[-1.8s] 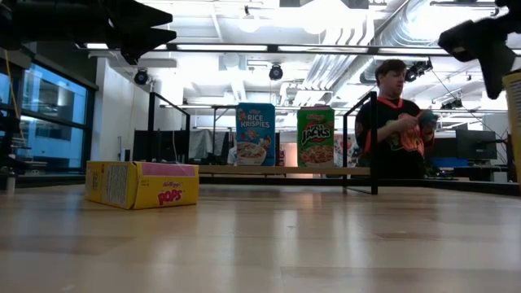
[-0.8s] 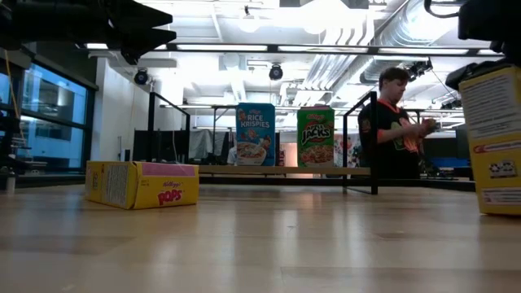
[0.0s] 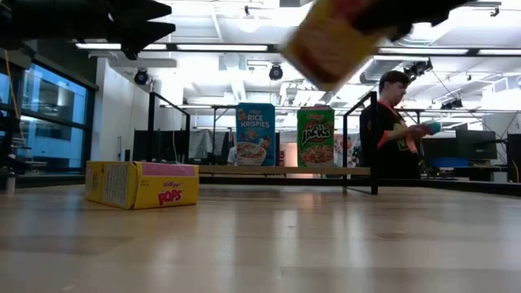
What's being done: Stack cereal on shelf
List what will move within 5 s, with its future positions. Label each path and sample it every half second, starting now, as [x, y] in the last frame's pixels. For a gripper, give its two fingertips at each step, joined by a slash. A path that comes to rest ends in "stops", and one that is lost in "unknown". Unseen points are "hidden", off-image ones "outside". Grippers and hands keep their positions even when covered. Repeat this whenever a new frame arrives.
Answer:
yellow Corn Pops box: [338, 37] [292, 63] [246, 89] [207, 103] [200, 79] [202, 101] [206, 126] [209, 128] [208, 133] [217, 135] [217, 135]
robot's left gripper: [175, 26]/[171, 11] outside outside outside outside outside stops
robot's right gripper: [354, 30]/[349, 35] [233, 64]/[235, 62] [211, 100]/[214, 99] [210, 107]/[214, 106] [209, 70]/[213, 69] [205, 101]/[209, 100] [210, 122]/[213, 122] [214, 125]/[217, 125] [207, 122]/[213, 122] [204, 119]/[212, 118] [211, 80]/[217, 78]

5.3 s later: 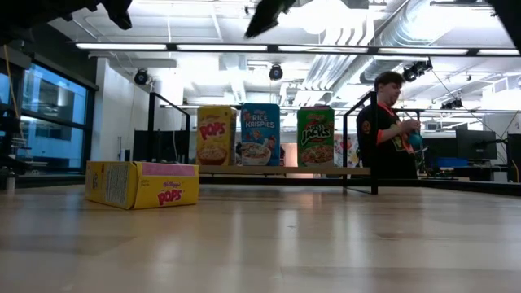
yellow Corn Pops box: [142, 185] [142, 185] [142, 185] [142, 185] [142, 185] [142, 185] [142, 185] [142, 185] [143, 185] [144, 185] [144, 174]
robot's left gripper: outside outside outside outside outside outside [170, 52]/[158, 35] [147, 124]/[145, 125] [139, 166]/[138, 166] [124, 181]/[124, 181] [115, 174]/[115, 174]
robot's right gripper: [246, 37]/[250, 37] outside [312, 8]/[316, 13] [331, 11]/[331, 23] outside outside outside [308, 42]/[307, 53] [247, 146]/[247, 146] [183, 201]/[183, 201] [210, 185]/[210, 185]

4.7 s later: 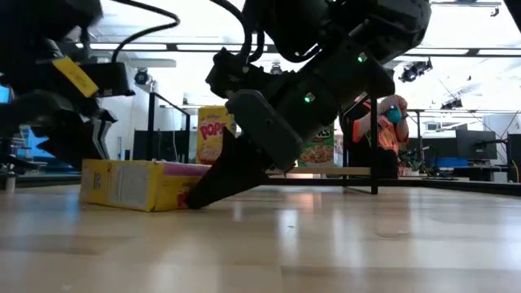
yellow Corn Pops box: [145, 186] [144, 166] [147, 138] [167, 139] stops
robot's left gripper: [114, 183]/[114, 183] [110, 189]/[110, 189] [123, 203]/[123, 203] [163, 185]/[163, 185] [153, 112]/[153, 112] [164, 68]/[163, 63] [184, 19]/outside [172, 24]/outside [172, 37]/[180, 11] [174, 61]/[188, 44] [175, 81]/[190, 61]
robot's right gripper: [196, 206]/[196, 206] [213, 169]/[213, 169] [183, 85]/[183, 85] [171, 64]/[171, 64] [195, 30]/[195, 30] [262, 48]/[262, 48] [272, 51]/[272, 51] stops

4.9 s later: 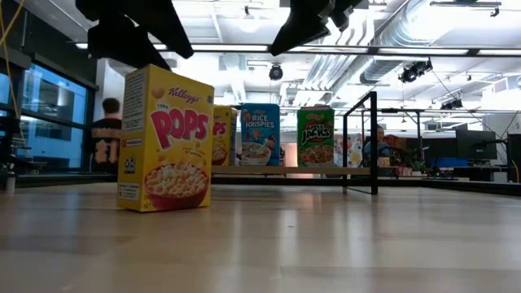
yellow Corn Pops box: [166, 139] [171, 139] [171, 139] [167, 139] [165, 139] [165, 137] [169, 120] [186, 72] [207, 105] [210, 124] [212, 132]
robot's left gripper: [175, 78]/[191, 57] [179, 99]/[195, 83] [179, 101]/[194, 88] [178, 89]/[192, 73] [177, 99]/[193, 83] [177, 101]/[190, 89] [183, 81]/[185, 76] [194, 45]/[192, 44] [214, 86]/[211, 85] [218, 111]/[216, 110] [217, 113]/[216, 112]

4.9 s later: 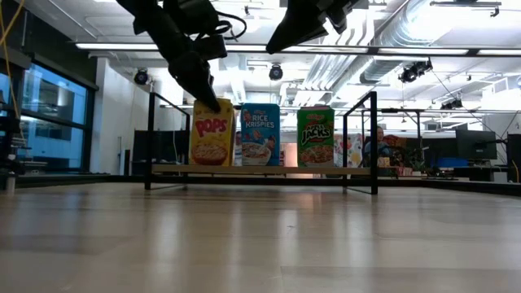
robot's left gripper: [217, 113]/[216, 112] [216, 114]/[214, 114] [214, 104]/[212, 103] [220, 63]/[222, 57] [187, 21]/[180, 4] [150, 54]/[138, 35] [143, 75]/[133, 59] [140, 69]/[139, 68] [136, 67]/[135, 67] [136, 67]/[136, 67] [134, 62]/[133, 62]
robot's right gripper: [268, 50]/[268, 50] [268, 50]/[268, 50] [268, 50]/[268, 50] [268, 50]/[268, 50] [268, 51]/[268, 51] [268, 51]/[268, 51] [289, 62]/[289, 62] [364, 83]/[364, 83] [389, 83]/[389, 83] [398, 95]/[398, 95] [398, 113]/[398, 113]

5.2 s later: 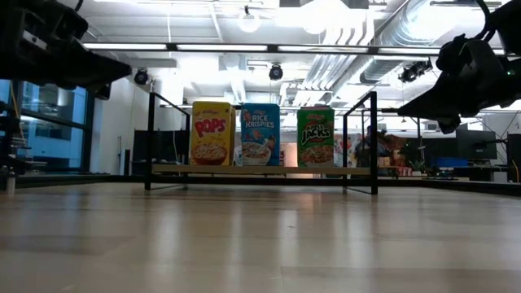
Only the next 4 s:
robot's left gripper: [130, 71]/[130, 70] [125, 61]/[124, 61] stops
robot's right gripper: [398, 113]/[398, 113] [401, 81]/[401, 81] [404, 73]/[404, 73] stops

